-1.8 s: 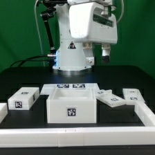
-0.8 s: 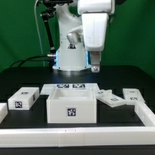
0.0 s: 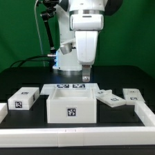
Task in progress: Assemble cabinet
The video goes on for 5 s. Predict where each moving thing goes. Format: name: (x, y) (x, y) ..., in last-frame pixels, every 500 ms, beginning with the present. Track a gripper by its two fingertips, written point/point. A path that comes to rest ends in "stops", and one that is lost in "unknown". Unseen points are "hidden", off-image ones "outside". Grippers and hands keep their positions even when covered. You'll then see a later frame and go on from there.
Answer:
white cabinet body: (72, 106) (72, 106) (72, 106) (72, 106) (72, 105) (71, 104) (71, 104) (75, 107) (91, 112) (98, 113) (110, 115)
gripper: (86, 80)/(86, 75) (85, 82)/(85, 77) (82, 90)/(82, 83) (82, 97)/(82, 88) (82, 99)/(82, 91) (82, 95)/(82, 94) (82, 95)/(82, 95) (83, 97)/(83, 96) (96, 102)/(96, 102) (105, 104)/(105, 103) (113, 105)/(113, 105)

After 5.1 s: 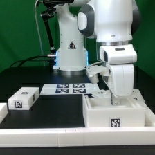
white cabinet body: (113, 115) (116, 116) (119, 116) stops
white cabinet door with handle: (109, 98) (109, 98) (109, 98) (109, 98) (109, 98) (109, 98) (109, 98) (109, 98) (109, 98) (108, 98) (100, 98)
gripper: (115, 106)/(114, 105) (124, 106)/(124, 105) (122, 107)/(120, 104) (122, 100)/(118, 92) (120, 90)/(117, 84) (127, 89)/(125, 83) (136, 89)/(134, 83) (135, 94)/(133, 87) (134, 97)/(132, 90) (133, 96)/(132, 92) (132, 94)/(132, 93)

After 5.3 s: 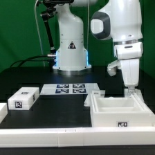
white cabinet door with handle: (133, 96) (127, 86) (124, 86) (119, 87) (120, 87) (120, 87) (119, 89) (120, 89) (120, 89) (120, 90) (121, 91)
gripper: (132, 94)/(132, 93) (127, 84)/(127, 83) (122, 84)/(122, 84) (118, 84)/(118, 84) (119, 84)/(119, 83) (119, 84)/(119, 84) (118, 86)/(118, 85) (119, 86)/(119, 85) (119, 86)/(119, 85) (119, 85)/(119, 85) (119, 89)/(119, 88)

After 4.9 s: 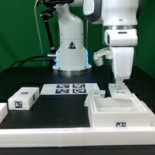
white cabinet body: (118, 116) (120, 116) stops
white cabinet door with handle: (120, 91) (123, 92) (124, 94) (126, 97) (128, 100) (129, 102) (130, 105) stops
gripper: (119, 88)/(118, 87) (121, 90)/(121, 89) (121, 90)/(121, 89) (123, 92)/(122, 92) (125, 96)/(125, 95) (127, 100)/(126, 99) (127, 102)/(127, 101) (129, 100)/(126, 95) (121, 84)/(117, 76) (110, 78)/(111, 71) (102, 83)/(104, 76)

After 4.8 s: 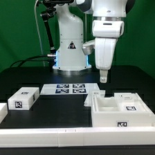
white cabinet door with handle: (95, 98) (95, 98) (95, 98) (95, 98) (95, 98) (95, 97) (96, 97) (98, 92) (100, 88) (101, 88) (102, 87)
gripper: (104, 81)/(106, 74) (99, 87)/(102, 79) (96, 93)/(99, 84) (95, 96)/(98, 87) (95, 98)/(98, 88) (96, 95)/(96, 92) (96, 94)/(96, 93) (100, 85)/(100, 84) (100, 85)/(100, 84) (103, 83)/(103, 82) (103, 83)/(103, 82)

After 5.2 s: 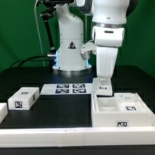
white cabinet door with handle: (102, 87) (102, 88) (102, 88) (102, 89) (102, 89) (102, 90) (103, 91) (105, 93) (106, 95) (108, 101) (110, 106)
gripper: (103, 82)/(103, 81) (102, 83)/(102, 82) (102, 84)/(102, 83) (102, 84)/(102, 83) (102, 85)/(102, 84) (102, 85)/(102, 84) (103, 86)/(102, 85) (104, 89)/(104, 88) (104, 90)/(104, 89) (107, 98)/(107, 97) (109, 102)/(108, 100)

